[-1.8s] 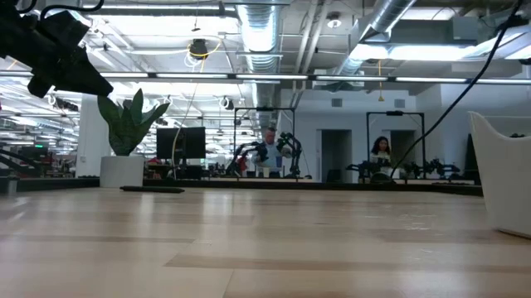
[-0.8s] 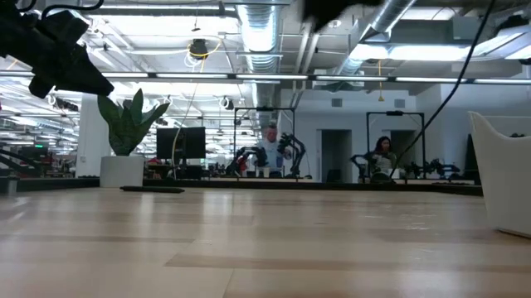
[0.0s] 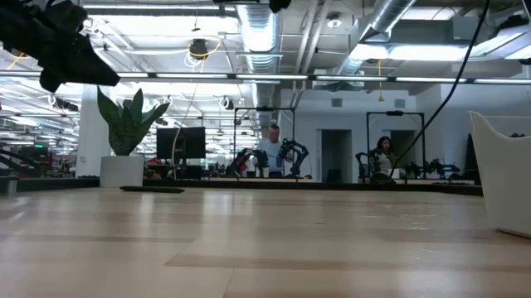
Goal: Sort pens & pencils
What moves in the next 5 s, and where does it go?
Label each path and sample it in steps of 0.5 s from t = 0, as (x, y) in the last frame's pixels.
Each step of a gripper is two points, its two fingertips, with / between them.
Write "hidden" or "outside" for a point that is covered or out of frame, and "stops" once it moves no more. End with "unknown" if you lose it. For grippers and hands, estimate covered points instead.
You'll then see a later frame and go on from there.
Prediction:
robot's left gripper: (118, 83)/(120, 80) (122, 74)/(125, 71) (120, 71)/(123, 68) (116, 69)/(120, 67) (117, 70)/(120, 67) (118, 71)/(122, 67) (117, 75)/(127, 59) (121, 70)/(130, 51) (134, 55)/(142, 37) (162, 47)/(170, 43) (171, 80)/(171, 83)
robot's right gripper: outside/(218, 2) (223, 29)/(230, 35) (240, 52)/(245, 57) (297, 56)/(301, 63) (335, 46)/(338, 53) (328, 64)/(331, 70) (323, 55)/(326, 61) (322, 51)/(325, 58) stops

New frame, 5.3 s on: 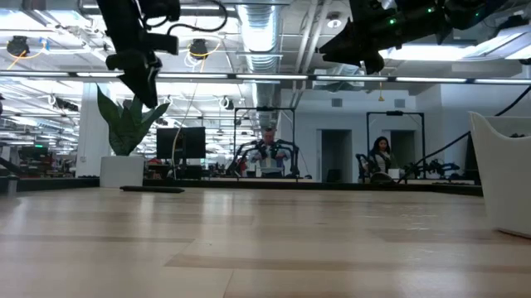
robot's left gripper: (157, 106)/(153, 108) (156, 127)/(146, 128) (154, 157)/(140, 156) (150, 176)/(140, 176) (154, 176)/(144, 176) (148, 191)/(137, 192) (147, 195)/(138, 195) (147, 196)/(143, 196) stops

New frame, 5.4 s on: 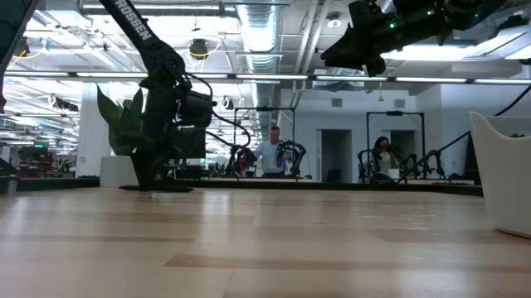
black pen: (156, 189) (171, 166) (204, 120) (249, 69) (254, 57) (273, 42) (282, 32) (294, 25) (301, 40) stops
robot's left gripper: (149, 191)/(148, 191) (163, 170)/(162, 170) (196, 124)/(195, 124) (248, 68)/(247, 68) (242, 64)/(240, 65) (265, 46)/(264, 48) (276, 37)/(274, 39) (290, 35)/(288, 38) (295, 43)/(293, 46) stops
robot's right gripper: (323, 56)/(326, 62) (323, 57)/(326, 63) (323, 59)/(327, 66) (319, 40)/(324, 51) (318, 32)/(322, 47) (316, 26)/(319, 48) (317, 14)/(317, 39) outside/(316, 25) (314, 22)/(315, 41) (299, 35)/(300, 53) (296, 37)/(297, 48)

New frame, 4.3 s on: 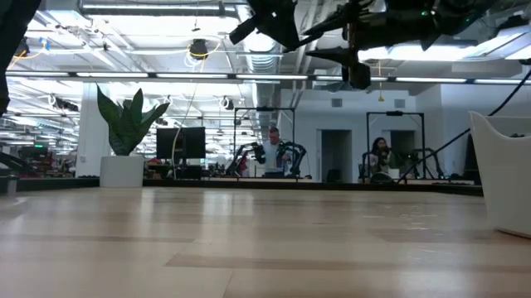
black pen: (304, 42) (303, 42) (302, 44) (302, 44) (302, 44) (302, 44) (301, 43) (299, 37) (293, 20) (307, 3) hidden
robot's left gripper: (297, 44)/(295, 47) (297, 45)/(294, 47) (294, 46)/(292, 48) (294, 46)/(291, 48) (294, 46)/(291, 48) (294, 46)/(291, 48) (296, 45)/(288, 51) (276, 28)/(271, 35) (241, 13)/(239, 10) (201, 0)/outside (192, 32)/(191, 26)
robot's right gripper: (306, 35)/(307, 52) (294, 31)/(295, 45) (296, 37)/(297, 48) (296, 41)/(297, 47) (297, 43)/(297, 48) (297, 43)/(297, 48) (297, 42)/(297, 47) (297, 42)/(297, 46) (296, 23)/(296, 28) outside/(311, 6) outside

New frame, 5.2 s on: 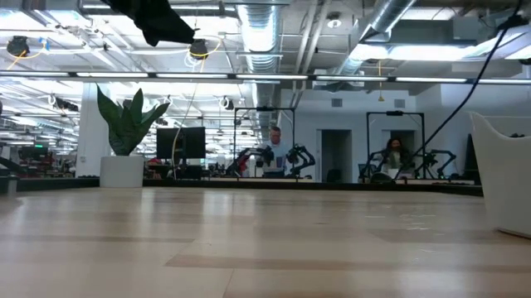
robot's left gripper: (194, 39)/(194, 33) (196, 38)/(196, 32) (196, 38)/(196, 33) (195, 42)/(195, 36) (195, 43)/(195, 38) (195, 43)/(195, 38) (195, 43)/(195, 38) (195, 43)/(195, 38) (195, 43)/(195, 38) (182, 44)/(178, 36) outside
robot's right gripper: outside outside outside outside outside outside outside outside outside/(450, 16) (307, 27)/(314, 47) (250, 15)/(260, 34)

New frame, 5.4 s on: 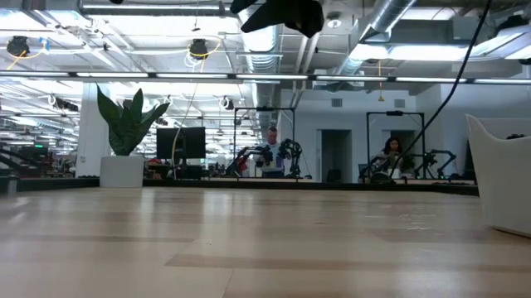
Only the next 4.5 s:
robot's left gripper: outside (67, 14)/outside (66, 71)/(29, 46) (16, 37)/outside outside outside outside outside outside outside
robot's right gripper: (236, 13)/(245, 30) (241, 19)/(249, 34) (281, 30)/(282, 43) (297, 24)/(295, 38) (297, 46)/(296, 57) (294, 59)/(293, 69) (292, 56)/(291, 67) (287, 52)/(286, 63) (283, 49)/(283, 60) (283, 49)/(282, 60)

